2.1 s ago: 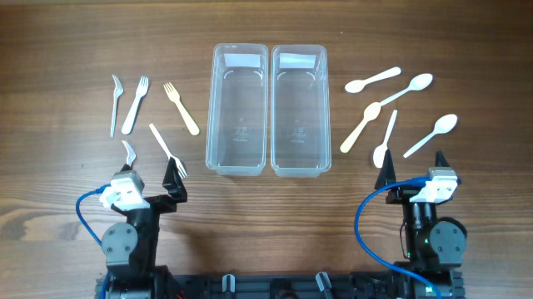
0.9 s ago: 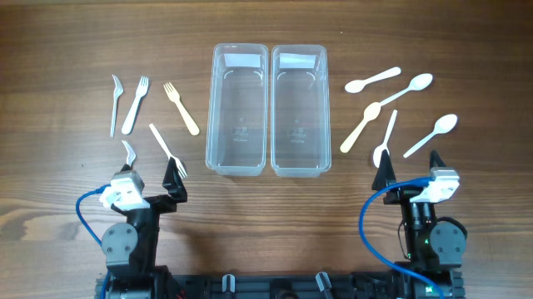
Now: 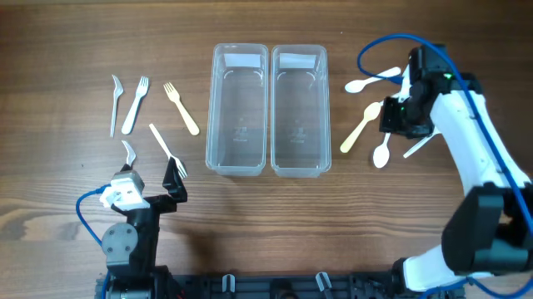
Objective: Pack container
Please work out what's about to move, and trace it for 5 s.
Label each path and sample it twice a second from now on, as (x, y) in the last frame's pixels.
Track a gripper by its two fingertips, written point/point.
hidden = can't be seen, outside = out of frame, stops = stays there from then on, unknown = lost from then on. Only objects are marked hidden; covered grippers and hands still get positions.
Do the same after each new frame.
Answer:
thin white plastic spoon: (384, 143) (384, 143) (386, 149) (341, 113) (288, 135) (277, 141) stops
cream plastic spoon: (361, 125) (361, 125) (361, 125) (361, 125) (361, 125) (361, 125) (361, 125) (361, 125) (370, 129) (354, 121) (316, 115)
robot's right gripper: (382, 128)/(399, 132) (376, 145)/(393, 150) (386, 148)/(387, 148) (340, 112)/(341, 112) (291, 105)/(318, 101) (370, 95)/(403, 129) (360, 104)/(382, 131) (358, 121)/(371, 135) (365, 133)/(367, 135) (380, 97)/(382, 99) (309, 116)/(313, 116)

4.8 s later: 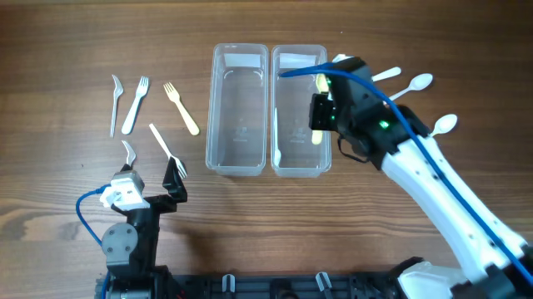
cream plastic spoon: (320, 106) (311, 127) (309, 131) stops
thin white plastic spoon: (435, 133) (435, 133) (435, 133) (435, 133) (406, 121) (367, 104) (327, 88) (308, 106) (289, 124) (286, 127) (286, 127)
robot's right gripper: (318, 105)/(321, 105) (319, 100)/(351, 104) (459, 118)/(482, 149) (443, 118)/(461, 152) (430, 129)/(439, 145) (437, 131)/(438, 132) (324, 89)/(324, 89) (352, 56)/(386, 66) (413, 66)/(436, 100) (404, 51)/(422, 80) (379, 64)/(399, 88)

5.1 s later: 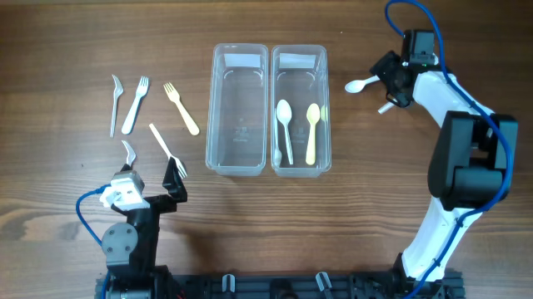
thin white plastic spoon: (409, 91) (416, 98) (416, 98) (416, 98) (416, 97) (415, 68) (350, 85) (290, 128) (296, 139) stops
robot's right gripper: (380, 71)/(400, 93) (383, 96)/(409, 117) (420, 70)/(456, 86) (403, 98)/(428, 106) (416, 98)/(416, 99) (429, 76)/(430, 76) (309, 72)/(309, 72) (285, 82)/(315, 78) (364, 14)/(406, 13) (348, 56)/(382, 52) (358, 69)/(391, 68)

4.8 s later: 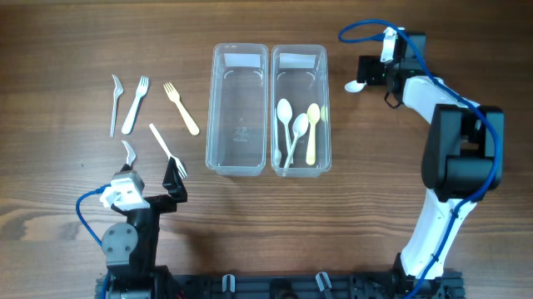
wide-handled white plastic spoon: (371, 81) (371, 94) (371, 107) (370, 114) (366, 121) (365, 124) (369, 122) (378, 81) (308, 99) (294, 121) (299, 139)
robot's right gripper: (361, 64)/(394, 64) (360, 79)/(391, 79) (364, 105)/(393, 107) (356, 103)/(389, 114) (350, 118)/(381, 135) (350, 128)/(378, 119) (366, 124)/(377, 120) (376, 90)/(378, 90) (290, 93)/(293, 93) (408, 57)/(466, 64) (440, 63)/(497, 76)

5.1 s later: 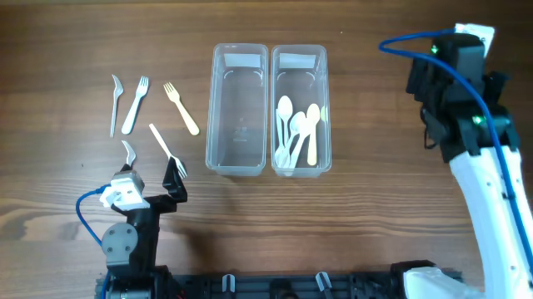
thin white plastic fork: (169, 153) (169, 153) (169, 153) (169, 153) (171, 148) (182, 125) (193, 101) (220, 103) (249, 127) stops
robot's left gripper: (125, 165)/(168, 159) (125, 165)/(168, 159) (153, 148)/(195, 162) (134, 117)/(176, 103) (157, 149)/(176, 140) (161, 157)/(174, 150) (158, 126)/(158, 126) (245, 98)/(247, 98) (182, 86)/(222, 86) (160, 99)/(184, 88) (175, 106)/(194, 94)
robot's right gripper: (431, 65)/(485, 76) (409, 79)/(458, 84) stops

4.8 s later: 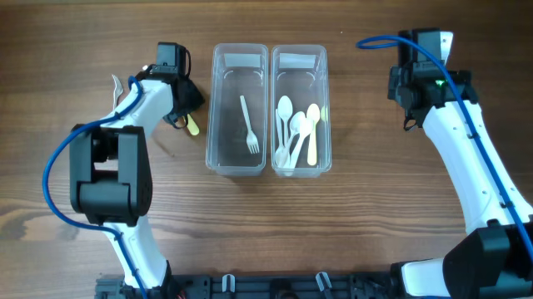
cream plastic fork: (182, 108) (200, 100) (218, 93) (236, 86) (244, 119) stops
wide-handled white plastic fork: hidden hidden hidden (136, 104) (136, 104) (136, 104) (136, 104) (138, 104) (146, 105) (170, 91) (211, 115)
robot's left gripper: (176, 108)/(194, 97) (171, 110)/(184, 102) (172, 106)/(172, 106) (237, 81)/(237, 81) (179, 96)/(219, 99) (121, 117)/(159, 102) (118, 84)/(159, 84) (134, 94)/(157, 97) (145, 95)/(150, 96) (152, 73)/(152, 73) (248, 101)/(248, 101)

